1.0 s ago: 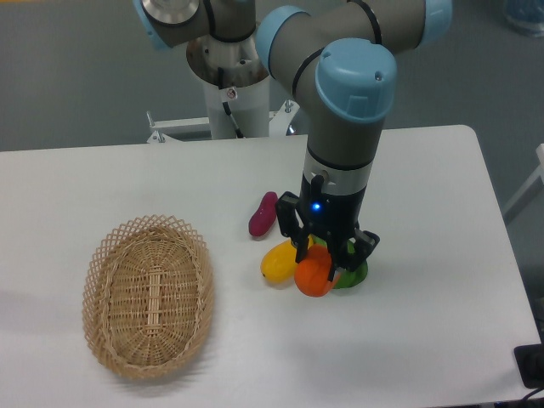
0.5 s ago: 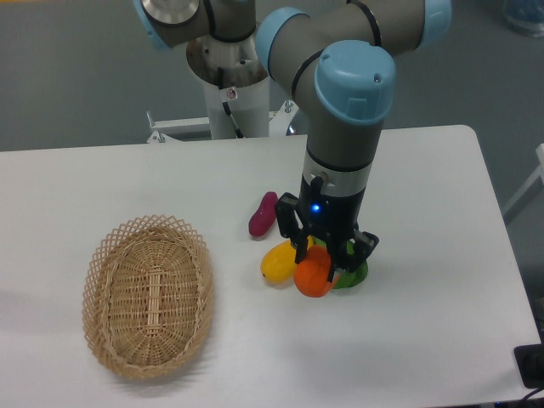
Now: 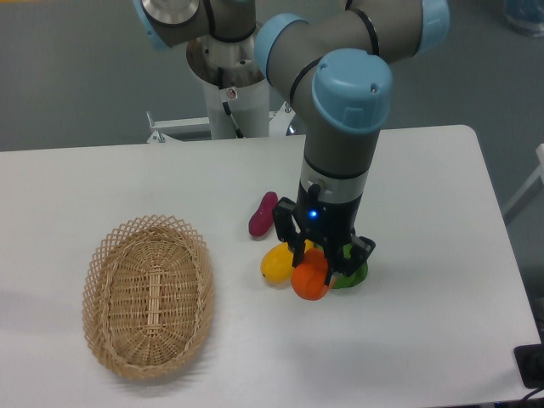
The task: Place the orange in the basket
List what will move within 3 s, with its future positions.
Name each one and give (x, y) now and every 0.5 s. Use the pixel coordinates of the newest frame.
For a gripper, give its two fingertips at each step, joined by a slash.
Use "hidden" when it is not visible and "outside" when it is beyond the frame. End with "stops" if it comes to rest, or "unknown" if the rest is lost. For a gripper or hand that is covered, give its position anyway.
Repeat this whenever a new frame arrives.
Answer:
orange: (311, 279) (267, 317) (178, 312) (144, 304) stops
gripper: (328, 277)/(300, 262) (286, 318)/(257, 306) (191, 313)/(167, 300) (154, 308)/(130, 294) (158, 313)/(125, 294) (155, 315)/(113, 290) (166, 311)/(123, 288)

